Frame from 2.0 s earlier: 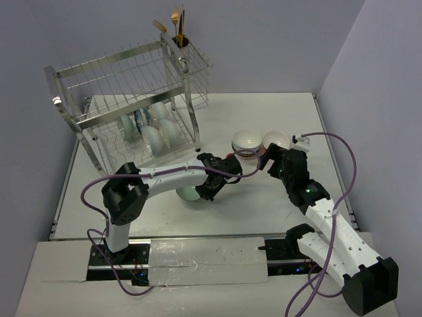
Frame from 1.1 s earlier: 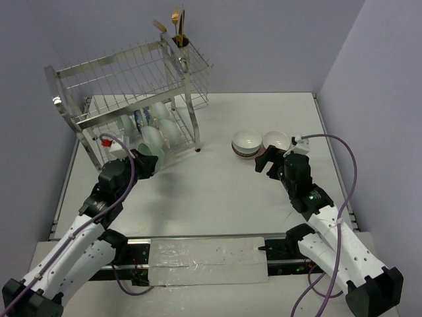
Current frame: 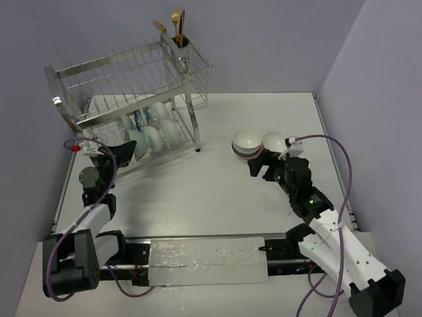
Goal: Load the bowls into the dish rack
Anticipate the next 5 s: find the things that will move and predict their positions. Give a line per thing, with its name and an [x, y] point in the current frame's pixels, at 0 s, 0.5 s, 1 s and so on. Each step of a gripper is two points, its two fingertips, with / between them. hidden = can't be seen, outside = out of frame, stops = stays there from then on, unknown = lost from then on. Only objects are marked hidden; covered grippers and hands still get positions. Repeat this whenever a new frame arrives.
robot's left gripper: [134, 141]/[134, 140] [131, 143]/[132, 143] [131, 145]/[132, 145] [131, 144]/[131, 144] [130, 142]/[130, 142] [130, 141]/[130, 141] [133, 140]/[133, 140] [134, 140]/[134, 140] [133, 141]/[133, 141] [125, 139]/[128, 136] [117, 140]/[124, 133]

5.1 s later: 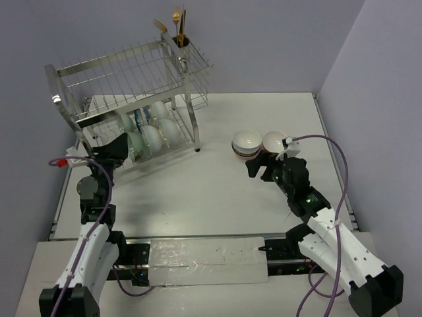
white bowl: [247, 142] [247, 142] [247, 142] [247, 142] [247, 142] [247, 142] [246, 141] [245, 143] [244, 143] [243, 142] [230, 132]
robot's left gripper: [117, 141]/[124, 133] [121, 164]/[136, 153] [139, 167]/[157, 163] [146, 164]/[164, 165] stops
robot's right gripper: [247, 161]/[266, 163] [259, 148]/[280, 155] [268, 145]/[286, 154] [263, 144]/[278, 152] [259, 139]/[272, 145] [259, 140]/[264, 142] [261, 141]/[261, 141] [260, 140]/[261, 140] [256, 143]/[260, 144] [258, 144]/[258, 144] [250, 130]/[250, 130]

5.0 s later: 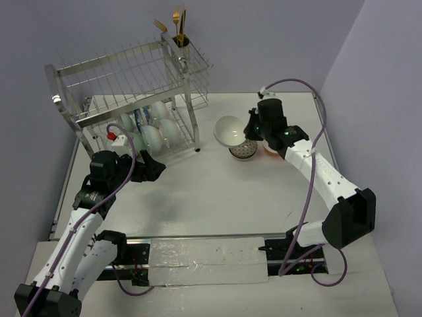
white bowl: [230, 131] [200, 169] [199, 177] [200, 180] hidden hidden [194, 185] [188, 164] [147, 100] [110, 70] [98, 79]
robot's left gripper: [146, 164]/[164, 165] [161, 169]/[178, 176] [174, 177]/[191, 188] [183, 178]/[200, 192] [199, 183]/[213, 194] [206, 186]/[215, 192] [205, 190]/[209, 193] [208, 185]/[208, 185] [147, 90]/[147, 90] [108, 58]/[108, 58] [77, 64]/[77, 64]
robot's right gripper: [246, 131]/[246, 131] [213, 163]/[213, 163] [211, 174]/[211, 174] [205, 170]/[221, 164] [247, 159]/[269, 163] [257, 160]/[278, 166] [256, 160]/[276, 167] [255, 162]/[275, 168] [254, 160]/[274, 166] stops

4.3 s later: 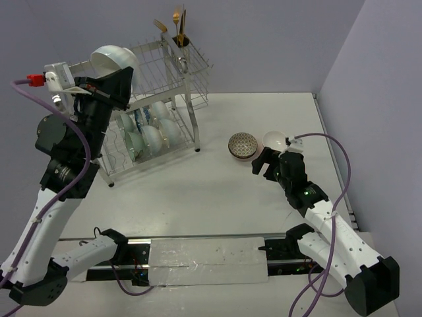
white bowl: [115, 66] [104, 75] [92, 84] [81, 92] [82, 94] stops
robot's left gripper: [130, 66]/[130, 66] [86, 54]/[86, 54] [78, 70]/[78, 70] [83, 86]/[83, 86] [82, 98]/[82, 98] [83, 113]/[84, 113] [86, 121]/[86, 120] [77, 124]/[82, 115] [56, 94]/[80, 83] [64, 86]/[88, 76] [66, 94]/[88, 81]

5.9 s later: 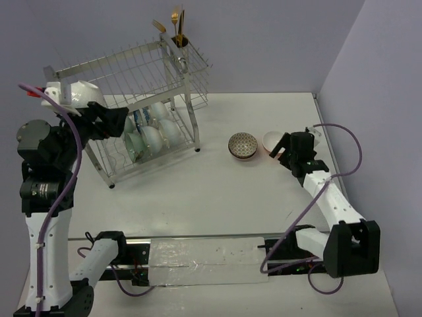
orange bowl with white inside: [276, 143] [276, 143] [275, 144] [262, 140] [250, 140] [246, 145] [247, 146] [244, 144] [201, 116] [144, 79] [119, 68]
robot's left gripper: [101, 106]/[126, 106] [150, 130]/[172, 135] [161, 137]/[182, 140] [179, 143]/[200, 145] [208, 136]/[229, 139] [225, 137]/[235, 139] [228, 138]/[235, 139] [231, 139]/[231, 139] [196, 104]/[196, 104] [111, 56]/[111, 57] [107, 65]/[107, 65]
robot's right gripper: [273, 152]/[291, 164] [278, 144]/[291, 156] [281, 150]/[285, 153] [285, 147]/[285, 147] [259, 144]/[260, 145] [259, 147]/[259, 147] [261, 148]/[261, 148] [259, 148]/[261, 149] [252, 147]/[272, 149] [257, 153]/[277, 154] [255, 156]/[275, 156]

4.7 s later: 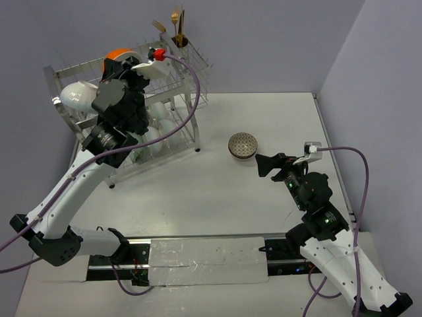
white bowl: [82, 97] [82, 97] [82, 97] [81, 97] [81, 95] [88, 84] [90, 75] [94, 74] hidden [97, 74] [97, 74]
orange bowl with white inside: [123, 65] [117, 69] [118, 81] [121, 85] [122, 88] [122, 89] stops
robot's left gripper: [110, 60]/[110, 60] [105, 61]/[105, 61] [108, 71]/[108, 71] [110, 79]/[110, 79] [111, 89]/[113, 91] [113, 96]/[116, 98] [115, 98]/[121, 103] [103, 82]/[129, 94] [75, 55]/[110, 54] [53, 75]/[78, 64] [65, 81]/[80, 71]

